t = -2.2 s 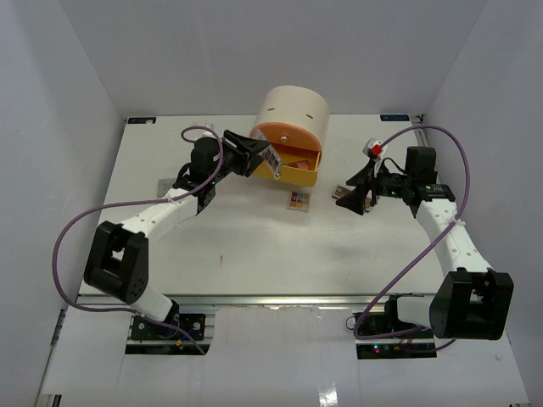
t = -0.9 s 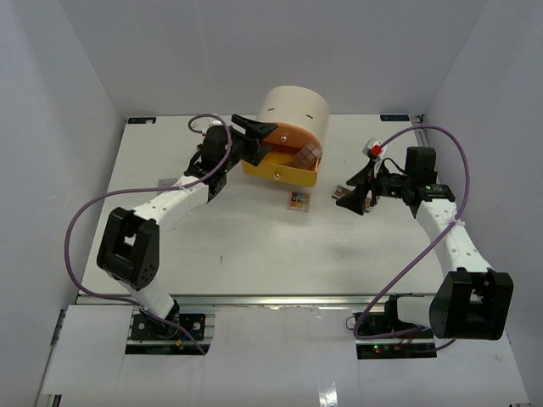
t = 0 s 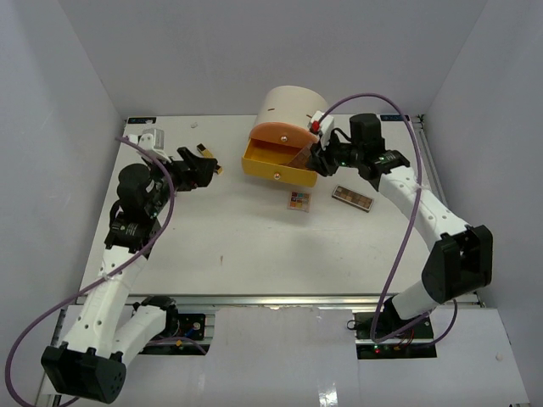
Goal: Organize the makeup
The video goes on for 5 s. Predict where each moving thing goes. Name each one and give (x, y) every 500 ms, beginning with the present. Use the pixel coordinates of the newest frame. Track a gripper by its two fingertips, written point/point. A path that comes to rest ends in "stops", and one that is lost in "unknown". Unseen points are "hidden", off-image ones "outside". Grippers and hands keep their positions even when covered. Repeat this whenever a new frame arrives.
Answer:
square brown eyeshadow palette: (302, 159) (288, 163) (290, 164) (290, 164) (290, 164) (290, 164) (290, 164) (290, 164) (290, 164) hidden hidden
long brown eyeshadow palette: (352, 198) (352, 198) (352, 198) (352, 198) (352, 198) (352, 198) (355, 198) (358, 198) (318, 177) hidden hidden
robot's left gripper: (191, 161)/(215, 160) (176, 188)/(203, 188) (177, 189)/(204, 189) (183, 190)/(209, 192) stops
robot's right gripper: (305, 164)/(309, 158) (300, 163)/(303, 159) (292, 160)/(301, 146) (341, 180)/(357, 161) (348, 194)/(362, 178) (348, 202)/(361, 187) (348, 205)/(360, 192) (354, 204)/(364, 194) (318, 184)/(326, 168) (284, 163)/(288, 145) (282, 162)/(290, 135)

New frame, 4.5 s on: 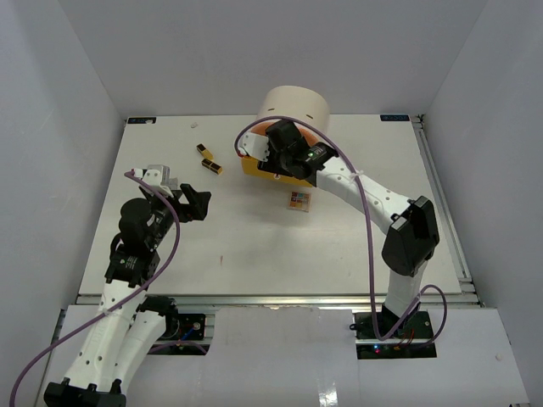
small multicolored eyeshadow palette: (299, 201) (299, 201) (299, 201) (299, 201) (299, 201) (299, 201) (299, 201) (299, 201) (303, 202) (310, 203) hidden
robot's left gripper: (182, 190)/(209, 192) (182, 190)/(209, 192) (202, 194)/(224, 201) (233, 205)/(249, 214) (257, 219)/(275, 228) (266, 215)/(283, 219) (289, 204)/(305, 210) (289, 200)/(305, 205) (288, 198)/(304, 203) (301, 205)/(316, 211) (326, 223)/(340, 232)
robot's right gripper: (284, 163)/(288, 145) (282, 162)/(290, 135) (329, 169)/(347, 147) (344, 194)/(357, 175) (346, 195)/(359, 177) (349, 194)/(362, 177) (352, 194)/(365, 178) (353, 194)/(366, 178) (353, 195)/(366, 178) (354, 194)/(367, 178) (358, 195)/(373, 181)

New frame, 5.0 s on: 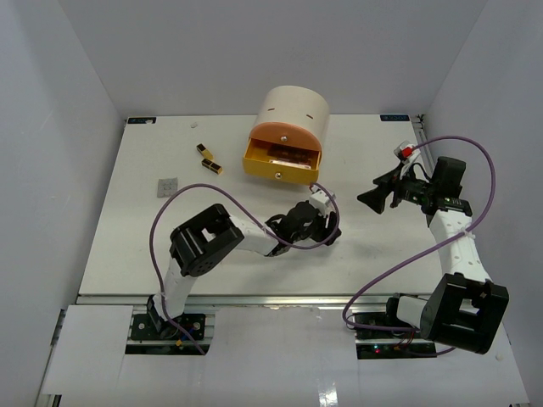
small multicolored eyeshadow palette: hidden (319, 208) (319, 208) (319, 208) (319, 208) (320, 210) (320, 210) (320, 209) (319, 209) (321, 202) (322, 196)
robot's left gripper: (326, 223)/(340, 232) (294, 206)/(313, 220) (230, 189)/(256, 200) (215, 198)/(241, 210) stops
robot's right gripper: (358, 195)/(373, 181) (345, 204)/(364, 194) (315, 214)/(334, 201) (313, 215)/(332, 202) (308, 210)/(326, 194) (313, 217)/(331, 201) (316, 220)/(333, 205) (318, 219)/(336, 205) (318, 218)/(334, 205) (323, 219)/(338, 204) (327, 201)/(336, 179)

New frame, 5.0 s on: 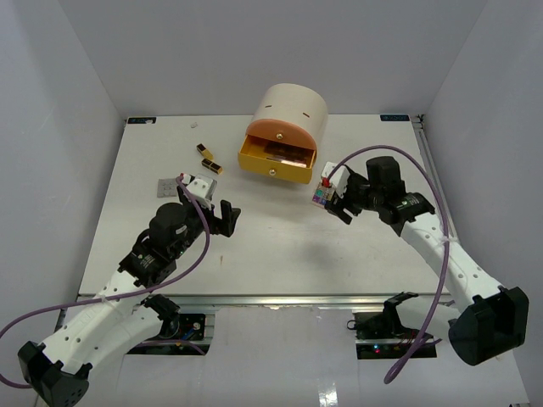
robot's right gripper: (328, 209)/(338, 187) (298, 164)/(303, 139) (300, 159)/(304, 135) (299, 157)/(305, 127) (300, 160)/(305, 131) (297, 161)/(303, 133) (290, 168)/(298, 138) (292, 170)/(300, 141) (292, 169)/(300, 140) (291, 164)/(301, 135) (295, 161)/(305, 132)

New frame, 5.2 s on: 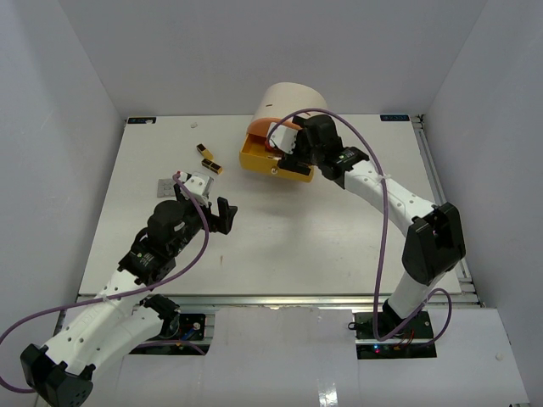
robot's left gripper: (209, 196)/(236, 206) (209, 196)/(236, 206) (185, 191)/(210, 188) (161, 189)/(185, 183) (154, 189)/(177, 184) (166, 184)/(183, 179) (249, 140)/(266, 140) (262, 137)/(281, 136) (259, 131)/(279, 131) (254, 139)/(275, 140) (251, 136)/(278, 139)
robot's right gripper: (296, 159)/(306, 130) (295, 154)/(307, 127) (302, 177)/(315, 147) (318, 204)/(325, 174) stops

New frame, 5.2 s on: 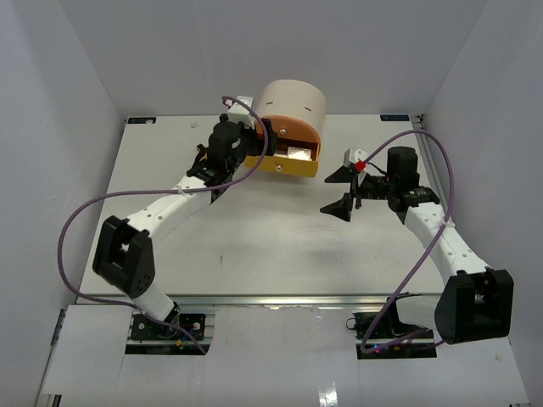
yellow drawer: (282, 156) (282, 156) (282, 155) (287, 146) (291, 142) stops
robot's left gripper: (248, 129)/(275, 133) (221, 179)/(227, 180) (203, 195)/(215, 197) (200, 196)/(215, 198) (200, 196)/(216, 198) (200, 196)/(218, 199) (207, 196)/(228, 199) (262, 183)/(278, 179) (279, 176)/(294, 171) (280, 159)/(291, 155) (284, 160)/(291, 158)
robot's right gripper: (319, 208)/(324, 181) (298, 209)/(297, 189) (279, 190)/(278, 184) (280, 167)/(283, 161) (280, 162)/(284, 152) (281, 162)/(286, 149) (275, 165)/(281, 149) (325, 185)/(338, 167) (333, 180)/(346, 161) stops

